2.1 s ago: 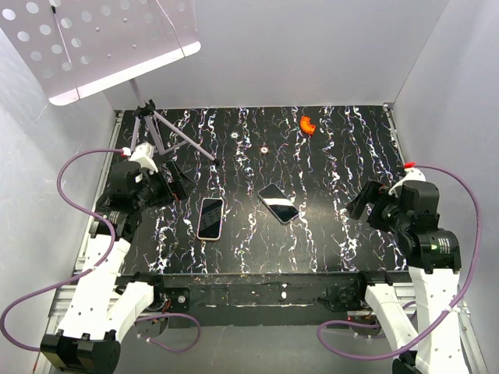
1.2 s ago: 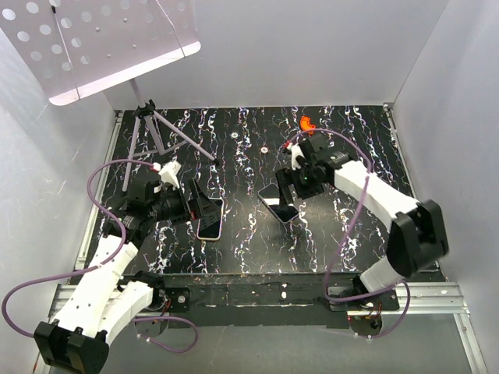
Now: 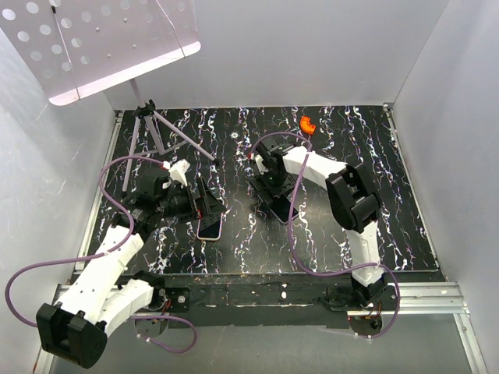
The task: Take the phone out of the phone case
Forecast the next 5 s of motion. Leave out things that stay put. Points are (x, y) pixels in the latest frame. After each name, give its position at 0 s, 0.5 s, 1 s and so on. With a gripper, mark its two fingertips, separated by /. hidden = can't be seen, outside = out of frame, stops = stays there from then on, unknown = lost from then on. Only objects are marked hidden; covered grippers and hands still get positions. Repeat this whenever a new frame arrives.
black phone: (278, 203) (278, 207) (282, 223) (277, 225) (273, 227) (270, 229) (267, 231) (266, 230) (265, 218) (266, 211) (264, 205)
clear phone case: (278, 203) (278, 207) (282, 223) (277, 225) (273, 227) (270, 229) (267, 231) (266, 230) (265, 218) (266, 211) (264, 205)
robot's left gripper: (206, 214)/(225, 208) (203, 219)/(220, 204) (223, 222)/(234, 202) (242, 223)/(256, 208) (253, 216)/(264, 207) (263, 211)/(264, 210) (266, 212)/(267, 212) (269, 211)/(272, 211) (273, 206)/(274, 205) (275, 198)/(276, 198) (273, 193)/(274, 193)
robot's right gripper: (268, 208)/(284, 197) (267, 210)/(283, 199) (271, 224)/(288, 214) (264, 221)/(281, 214) (258, 224)/(275, 217) (257, 225)/(275, 219) (266, 246)/(277, 237) (269, 248)/(269, 247) (265, 235)/(265, 235) (269, 234)/(269, 231) (271, 239)/(270, 236)

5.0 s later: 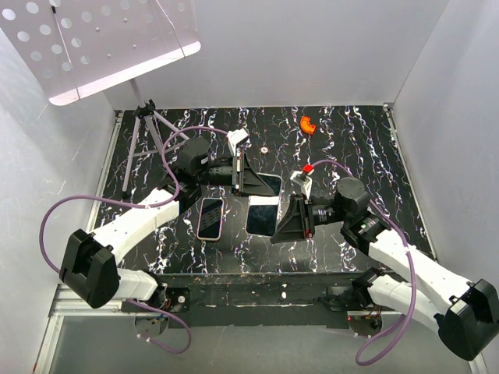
black phone: (264, 205) (263, 203) (267, 196) (267, 192) (267, 189) (269, 182) (267, 178) (261, 182) (259, 186) stops
clear phone case: (264, 205) (263, 203) (267, 196) (267, 192) (267, 189) (269, 182) (267, 178) (261, 182) (259, 186) stops
robot's left gripper: (273, 193)/(274, 193) (273, 192)/(274, 192) (279, 184)/(278, 184) (277, 181)/(276, 180) (280, 178)/(279, 177) (283, 173)/(282, 171) (280, 165)/(280, 163) (268, 172)/(269, 171) stops
robot's right gripper: (271, 239)/(270, 236) (267, 236)/(267, 236) (270, 229)/(270, 229) (270, 225)/(270, 224) (271, 222)/(272, 221) (274, 214)/(274, 213) (280, 208)/(286, 204) (279, 214)/(282, 213) (272, 213)/(276, 214) (268, 208)/(271, 209) (270, 209)/(273, 210)

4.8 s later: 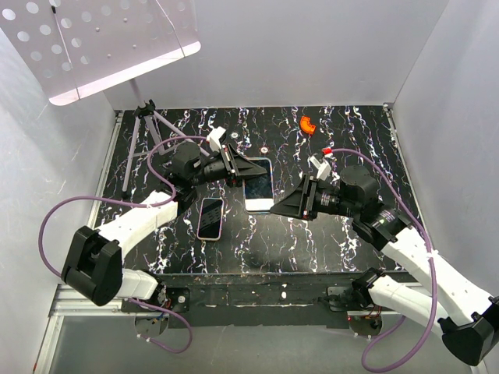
black phone: (258, 185) (258, 187) (258, 187) (258, 185) (256, 183) (256, 180) (268, 175) (274, 172) (276, 169) (278, 168) (286, 185)
clear phone case: (258, 185) (258, 187) (258, 187) (258, 185) (256, 183) (256, 180) (268, 175) (274, 172) (276, 169) (278, 168) (272, 168)
robot's left gripper: (265, 172)/(266, 171) (265, 173)/(266, 172) (265, 175)/(266, 173) (266, 174)/(266, 173) (266, 172)/(266, 170) (264, 181)/(267, 169) (250, 188)/(255, 181) (251, 192)/(251, 188) (257, 196)/(257, 194) (264, 191)/(264, 190) (264, 182)/(265, 182)
robot's right gripper: (270, 209)/(274, 210) (270, 208)/(273, 209) (268, 205)/(272, 207) (269, 206)/(272, 207) (263, 200)/(265, 203) (262, 197)/(262, 197) (277, 194)/(277, 194) (281, 192)/(281, 192) (281, 189)/(281, 189) (282, 188)/(282, 188) (287, 203)/(287, 203)

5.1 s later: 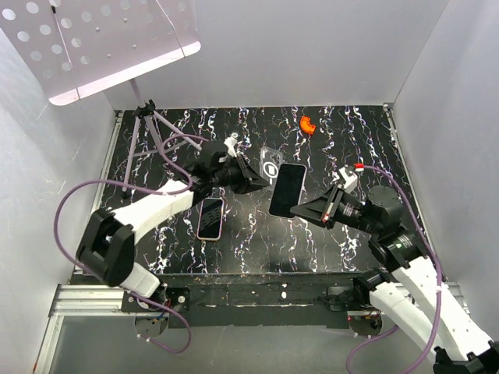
black phone: (288, 190) (318, 193) (340, 179) (352, 163) (345, 163) (347, 168) stops
clear phone case: (271, 168) (288, 164) stops
robot's left gripper: (267, 184)/(267, 184) (285, 175)/(285, 175) (265, 178)/(282, 168) (234, 199)/(254, 196) (213, 223)/(235, 224) (209, 218)/(233, 218) (204, 218)/(229, 217) (200, 208)/(226, 209) (194, 209)/(220, 212) (196, 214)/(221, 217) (200, 215)/(224, 217)
robot's right gripper: (292, 209)/(292, 209) (317, 214)/(317, 214) (336, 193)/(336, 193) (353, 171)/(353, 171) (348, 171)/(348, 171) (356, 171)/(369, 181) (294, 212)/(310, 217) (295, 216)/(310, 219) (296, 219)/(311, 222) (293, 218)/(308, 220) (292, 221)/(306, 224)

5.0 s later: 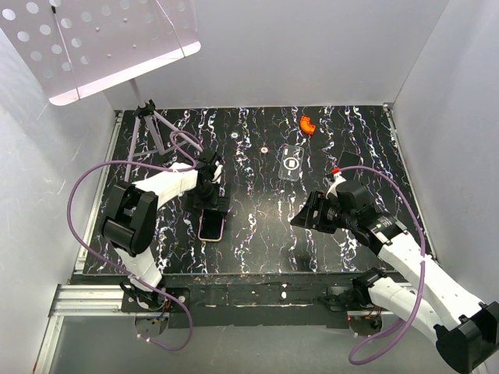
phone in cream-pink case: (213, 221) (212, 221) (210, 220) (217, 219) (245, 215) (261, 216) (264, 210) (266, 207) (268, 203) (268, 196) (270, 190)
robot's left gripper: (199, 216)/(224, 218) (198, 220)/(223, 223) (200, 220)/(219, 223) (206, 220)/(225, 219) (238, 221)/(255, 211) (254, 224)/(272, 214) (249, 209)/(272, 196) (253, 202)/(269, 193) (275, 192)/(282, 188) (279, 186)/(280, 186) (284, 181)/(284, 180)
robot's right gripper: (292, 221)/(306, 224) (290, 220)/(304, 223) (290, 220)/(304, 223) (287, 224)/(301, 227) (265, 233)/(274, 232) (266, 231)/(270, 230) (268, 226)/(269, 226) (274, 223)/(275, 223) (273, 220)/(273, 220) (274, 216)/(274, 216) (279, 223)/(280, 219)

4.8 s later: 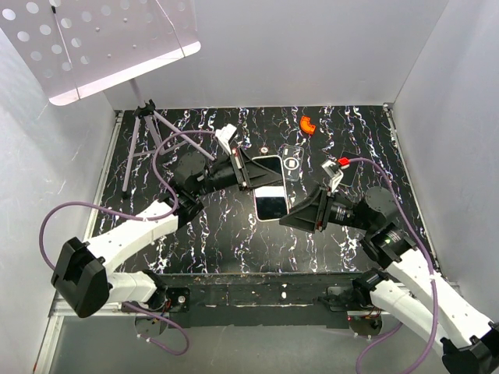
phone in cream-pink case: (270, 189) (271, 192) (271, 196) (270, 209) (262, 188) (261, 186) (262, 188) (261, 190) stops
robot's left gripper: (281, 177)/(282, 177) (285, 186)/(285, 185) (286, 188)/(286, 187) (288, 199)/(287, 198) (277, 178)/(277, 177) (276, 174)/(276, 173) (276, 177)/(276, 176) (276, 179)/(276, 178) stops
robot's right gripper: (279, 219)/(280, 215) (279, 226)/(279, 224) (278, 229)/(278, 229) (278, 212)/(278, 212) (284, 228)/(287, 222) (277, 224)/(277, 220) (277, 220)/(276, 219) (274, 220)/(274, 218) (273, 221)/(272, 219) (273, 217)/(272, 215) (274, 222)/(272, 219)

